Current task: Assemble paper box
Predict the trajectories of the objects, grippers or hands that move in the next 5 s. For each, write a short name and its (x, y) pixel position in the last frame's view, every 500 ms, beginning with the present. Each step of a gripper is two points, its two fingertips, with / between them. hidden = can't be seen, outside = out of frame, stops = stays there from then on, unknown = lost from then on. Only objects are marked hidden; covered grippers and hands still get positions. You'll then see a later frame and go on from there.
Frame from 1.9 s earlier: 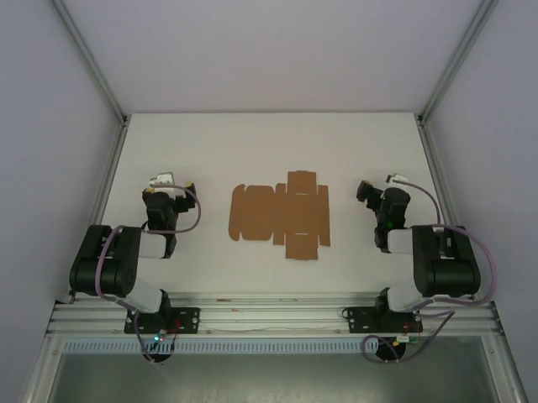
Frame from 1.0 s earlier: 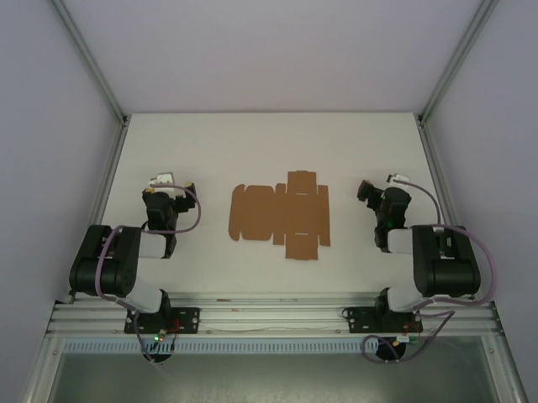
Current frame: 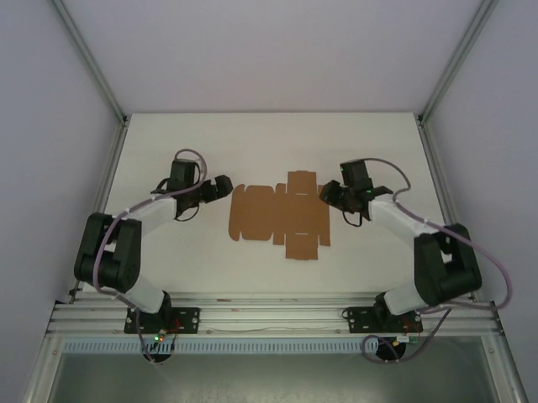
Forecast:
brown cardboard box: (283, 214) (282, 212) (279, 206) (282, 204) (286, 185) (290, 166) (289, 160) (286, 163) (282, 184) (277, 209) (274, 229)
robot's left gripper: (207, 190)/(230, 184) (225, 200)/(246, 193) (242, 202)/(258, 195) (250, 191)/(261, 189) (254, 183)/(255, 183) (251, 155)/(251, 156) (245, 161)/(245, 161) (236, 163)/(242, 165) (193, 196)/(220, 191) (221, 184)/(244, 180) (259, 161)/(279, 159)
robot's right gripper: (320, 194)/(328, 196) (314, 206)/(319, 208) (312, 204)/(317, 206) (312, 204)/(318, 206) (313, 201)/(329, 205) (329, 179)/(346, 179) (331, 174)/(336, 172) (335, 176)/(335, 175) (317, 198)/(317, 197) (302, 195)/(303, 195) (293, 198)/(293, 198)

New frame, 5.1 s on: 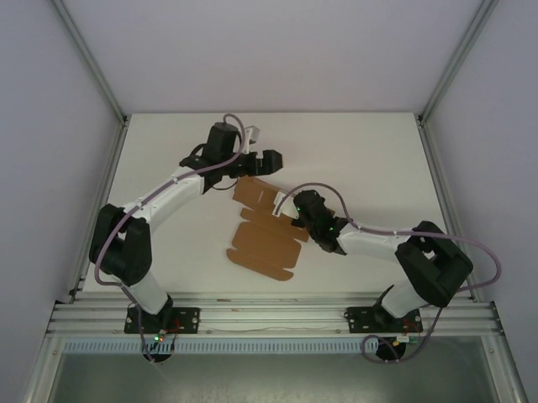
brown cardboard box: (274, 228) (276, 229) (278, 228) (276, 226) (273, 224) (271, 218) (271, 211) (266, 210) (267, 210) (271, 212) (273, 210)
robot's left gripper: (262, 162)/(283, 162) (265, 177)/(278, 178) (262, 186)/(276, 186) (268, 185)/(277, 184) (274, 186)/(277, 185) (223, 189)/(247, 185) (210, 205)/(233, 201) (204, 192)/(230, 189) (222, 192)/(243, 191) (244, 195)/(255, 196) (248, 195)/(258, 194)

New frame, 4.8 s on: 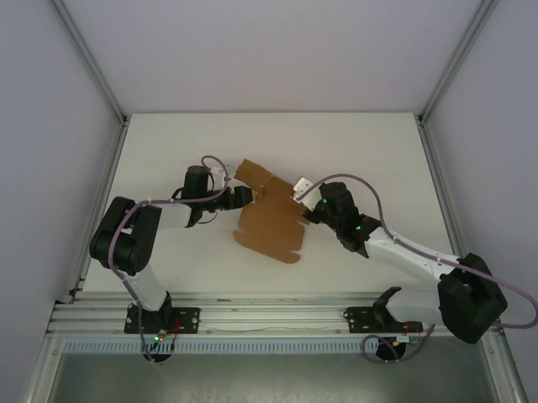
brown cardboard box: (273, 211) (272, 209) (269, 210) (267, 210) (266, 208) (268, 208) (270, 210) (272, 214) (275, 219) (277, 220) (280, 219)
robot's left gripper: (248, 195)/(258, 195) (246, 194)/(257, 193) (239, 196)/(253, 195) (237, 194)/(250, 193) (244, 193)/(254, 191) (256, 193)/(258, 193) (258, 196)/(258, 195) (224, 199)/(246, 197) (199, 168)/(225, 164) (227, 192)/(241, 191) (238, 202)/(250, 204)
robot's right gripper: (300, 193)/(300, 192) (301, 191)/(301, 191) (301, 192)/(301, 192) (301, 193)/(301, 193) (299, 194)/(299, 194) (297, 195)/(298, 194) (298, 196)/(298, 196) (296, 194)/(296, 194) (286, 196)/(286, 196) (284, 192)/(284, 191) (286, 190)/(286, 190)

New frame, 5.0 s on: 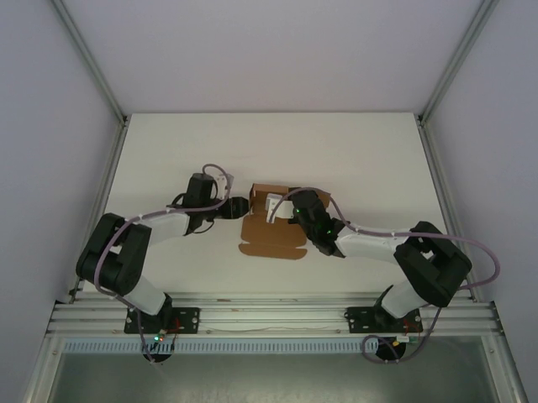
robot's left gripper: (238, 202)/(250, 203) (240, 198)/(255, 205) (248, 199)/(261, 206) (257, 196)/(267, 202) (261, 193)/(263, 194) (258, 196)/(269, 201) (230, 198)/(254, 206) (218, 187)/(243, 190) (257, 197)/(264, 200) (261, 189)/(271, 195) (263, 190)/(263, 190)

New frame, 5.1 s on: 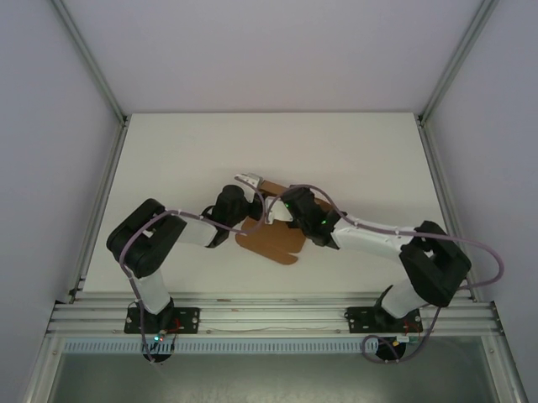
brown cardboard box: (279, 220) (283, 234) (285, 238) (284, 238) (288, 235) (285, 225) (283, 211) (279, 214) (284, 210) stops
robot's left gripper: (265, 190)/(265, 191) (273, 202)/(273, 203) (277, 204)/(277, 205) (274, 205)/(279, 210) (279, 200)/(279, 200) (275, 195)/(276, 195) (259, 180)/(261, 181) (254, 187)/(256, 188) (259, 187)/(260, 188) (259, 184)/(261, 184) (257, 182)/(258, 182)
robot's right gripper: (289, 207)/(287, 191) (293, 184)/(316, 157) (278, 199)/(296, 181) (273, 200)/(288, 185) (275, 197)/(291, 183) (282, 198)/(303, 187) (313, 190)/(343, 179) (308, 191)/(337, 181) (298, 187)/(326, 183) (302, 184)/(332, 185) (329, 206)/(358, 210)

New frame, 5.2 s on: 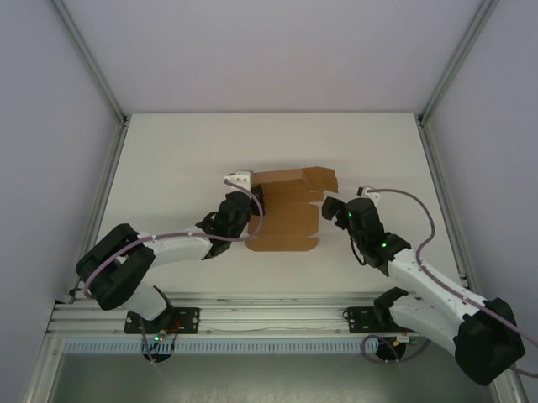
brown cardboard box: (288, 207) (288, 209) (287, 207) (285, 204) (284, 206) (283, 209) (282, 212) (285, 207) (292, 204) (298, 200) (298, 201)
robot's right gripper: (325, 204)/(354, 208) (306, 196)/(332, 195) (297, 197)/(302, 197) (304, 197)/(315, 197) (344, 194)/(374, 192) (319, 198)/(338, 189) (304, 205)/(314, 196) (300, 192)/(307, 187) (305, 180)/(307, 179) (312, 173)/(313, 173) (313, 174)/(314, 174)

